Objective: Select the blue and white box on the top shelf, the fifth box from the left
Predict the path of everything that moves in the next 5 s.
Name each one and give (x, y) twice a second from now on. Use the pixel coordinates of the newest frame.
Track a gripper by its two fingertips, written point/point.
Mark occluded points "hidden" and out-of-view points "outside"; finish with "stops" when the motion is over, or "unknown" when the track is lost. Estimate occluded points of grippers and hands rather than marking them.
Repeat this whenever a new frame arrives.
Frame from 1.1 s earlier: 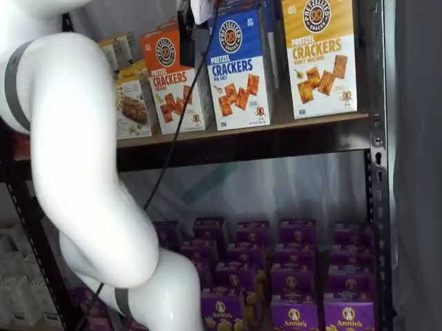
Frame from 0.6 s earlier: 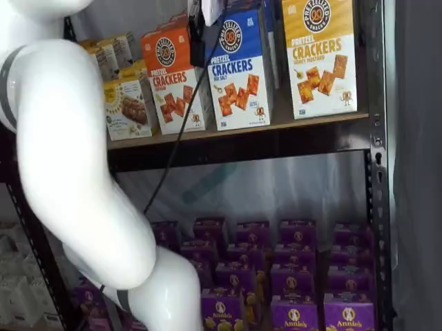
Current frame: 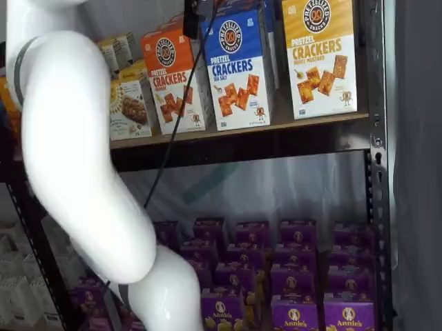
robot gripper: (190, 37)/(195, 37) (192, 26)/(197, 27) (202, 28)/(206, 28) (211, 31)/(214, 30) (218, 30)/(221, 30) (222, 33)/(225, 32) (225, 37)/(228, 35) (225, 43)/(230, 40) (223, 49)/(228, 44) stops

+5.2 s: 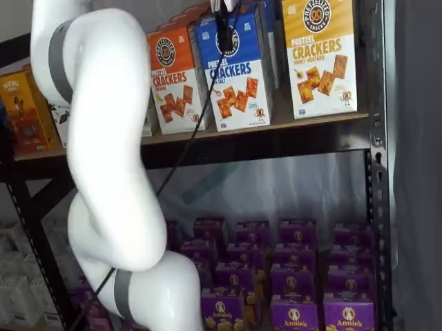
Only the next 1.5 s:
blue and white cracker box: (235, 71) (233, 73) (230, 75) (227, 77)
robot gripper: (225, 51)/(229, 47) (222, 52)/(226, 48) (219, 53)/(223, 48) (216, 53)/(220, 49)

